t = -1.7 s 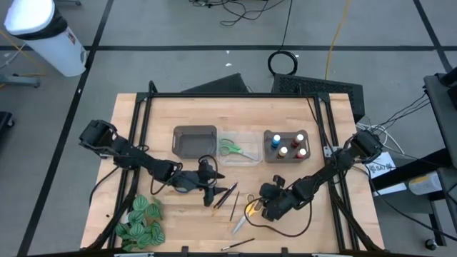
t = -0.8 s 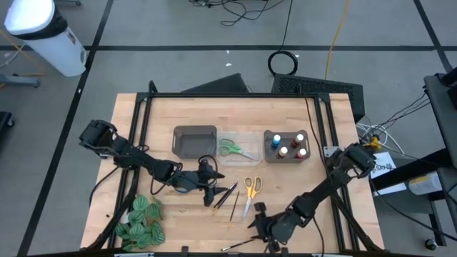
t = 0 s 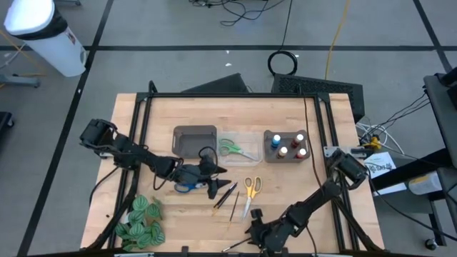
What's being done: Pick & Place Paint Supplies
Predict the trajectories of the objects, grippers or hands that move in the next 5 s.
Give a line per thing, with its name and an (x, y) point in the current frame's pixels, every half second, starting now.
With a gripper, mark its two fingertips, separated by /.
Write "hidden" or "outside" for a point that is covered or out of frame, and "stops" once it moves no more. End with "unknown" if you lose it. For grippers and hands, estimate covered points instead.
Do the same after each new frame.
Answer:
black paintbrush with silver ferrule: (237, 244) (237, 236) (238, 227) (238, 219) (241, 211) (241, 211) (241, 209) (241, 209) (240, 209) (239, 206) hidden
robot's left gripper: (228, 171)/(231, 181) (228, 171)/(231, 181) (228, 171)/(231, 181) (228, 171)/(231, 181) (228, 172)/(232, 181) (228, 179)/(231, 189) (231, 198)/(232, 209) (236, 204)/(238, 216) (237, 208)/(238, 212) (235, 199)/(235, 200) (207, 166)/(208, 166)
robot's right gripper: (251, 244)/(249, 236) (255, 238)/(254, 235) (254, 230)/(254, 230) (250, 219)/(250, 219) (254, 212)/(254, 212) (254, 211)/(254, 211) (252, 210)/(252, 210) stops

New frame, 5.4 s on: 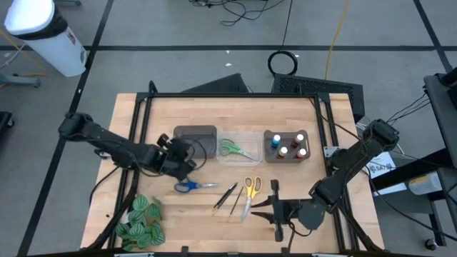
yellow-handled scissors: (250, 196) (250, 196) (250, 196) (250, 196) (251, 196) (254, 195) (257, 194) (259, 193) (260, 193) (258, 193) (256, 194)
pale-tipped paintbrush: (236, 203) (236, 203) (236, 203) (236, 203) (234, 202) (230, 199) stops
robot's left gripper: (189, 146)/(190, 146) (189, 143)/(194, 148) (195, 147)/(203, 156) (208, 166)/(213, 177) (212, 172)/(217, 183) stops
robot's right gripper: (251, 212)/(250, 208) (251, 211)/(251, 208) (252, 218)/(252, 214) (248, 215)/(247, 201) (256, 199)/(257, 189) (255, 215)/(254, 206) (261, 210)/(261, 201) (255, 213)/(253, 203) (257, 207)/(253, 199) (256, 205)/(252, 197) (254, 197)/(253, 195)

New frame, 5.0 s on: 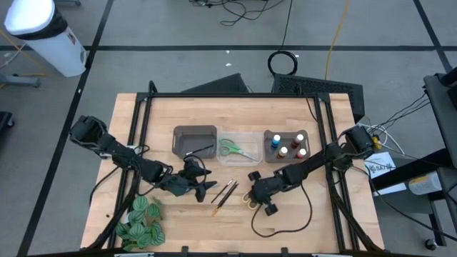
yellow-handled scissors: (256, 194) (254, 193) (249, 191) (243, 168) (237, 145) (236, 143) (237, 146) stops
thin dark paintbrush: (226, 197) (226, 197) (226, 197) (226, 197) (226, 197) (226, 197) (226, 197) (226, 197) (226, 197) (230, 201) (240, 211)
pale-tipped paintbrush: (227, 198) (227, 198) (227, 198) (227, 198) (227, 198) (227, 198) (227, 198) (227, 198) (227, 198) (234, 203) (252, 217)
robot's left gripper: (212, 172)/(217, 182) (212, 172)/(217, 182) (212, 172)/(217, 182) (216, 161)/(220, 172) (216, 152)/(221, 164) (218, 145)/(224, 156) (218, 145)/(224, 156) (220, 152)/(224, 163) (224, 185)/(227, 197) (222, 183)/(227, 194) (221, 180)/(227, 191)
robot's right gripper: (254, 197)/(253, 195) (245, 198)/(244, 195) (238, 194)/(238, 190) (225, 147)/(225, 144) (225, 136)/(226, 133) (228, 141)/(229, 139) (227, 144)/(231, 136) (227, 172)/(227, 161) (238, 207)/(236, 196) (236, 201)/(235, 190) (236, 201)/(235, 190)

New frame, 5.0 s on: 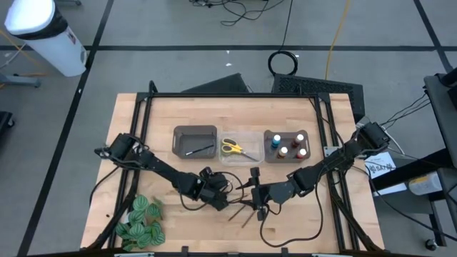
orange-tipped paintbrush: (231, 203) (233, 206) (234, 210) stops
thin dark paintbrush: (239, 210) (249, 221) (257, 228) (256, 223) (250, 210) stops
pale-tipped paintbrush: (251, 216) (265, 230) hidden (281, 240) hidden (281, 240) (282, 240) (283, 238) (273, 232) hidden hidden
robot's left gripper: (221, 180)/(227, 191) (224, 181)/(228, 189) (225, 181)/(229, 188) (225, 180)/(230, 188) (225, 181)/(230, 188) (225, 180)/(230, 188) (226, 181)/(231, 188) (226, 181)/(231, 188) (226, 180)/(231, 187) (247, 182)/(250, 191) (249, 195)/(249, 207)
robot's right gripper: (236, 201)/(235, 190) (262, 234)/(257, 224) (276, 240)/(271, 232) (261, 224)/(258, 219) (267, 244)/(264, 239) outside/(266, 254) outside (275, 253)/(274, 252) (259, 241)/(259, 241) (244, 210)/(244, 210) (255, 203)/(255, 203)

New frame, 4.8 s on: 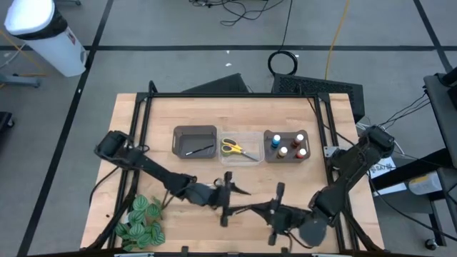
pale-tipped paintbrush: hidden hidden (258, 164) (254, 163) (250, 163) (249, 162) (246, 159) (220, 153) (202, 150) (198, 149) (197, 148)
robot's left gripper: (251, 196)/(250, 208) (250, 179)/(251, 191) (237, 158)/(236, 169) (254, 154)/(254, 169) (258, 153)/(259, 168) (258, 158)/(258, 167) (258, 162)/(258, 164) (227, 155)/(228, 156) (196, 141)/(196, 142) (193, 140)/(195, 142) (194, 137)/(199, 145)
robot's right gripper: (249, 206)/(249, 206) (267, 185)/(267, 185) (263, 166)/(263, 166) (254, 160)/(254, 160) (253, 161)/(253, 161) (251, 161)/(251, 161) (250, 158)/(250, 158) (255, 167)/(255, 159) (253, 165)/(253, 155) stops

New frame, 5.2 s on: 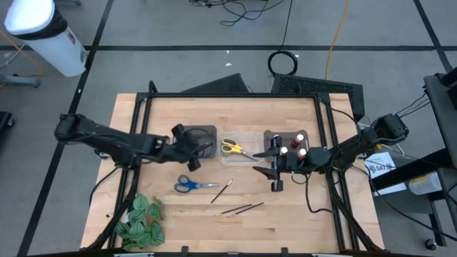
thin dark paintbrush: (222, 191) (222, 191) (222, 191) (222, 191) (222, 191) (224, 196) (229, 204) stops
robot's left gripper: (200, 137)/(204, 147) (196, 147)/(198, 158) (183, 177)/(183, 186) (182, 177)/(182, 187) (183, 178)/(183, 182) (184, 180)/(184, 184) (186, 185)/(186, 185) (188, 184)/(188, 187) (196, 183)/(196, 184) (202, 180)/(202, 182) (206, 176)/(206, 178)
robot's right gripper: (252, 165)/(253, 155) (231, 173)/(231, 164) (213, 175)/(214, 168) (213, 174)/(214, 166) (214, 174)/(214, 167) (213, 174)/(214, 167) (215, 175)/(216, 167) (213, 202)/(212, 195) (203, 208)/(203, 208) (205, 210)/(205, 210) (208, 202)/(208, 202)

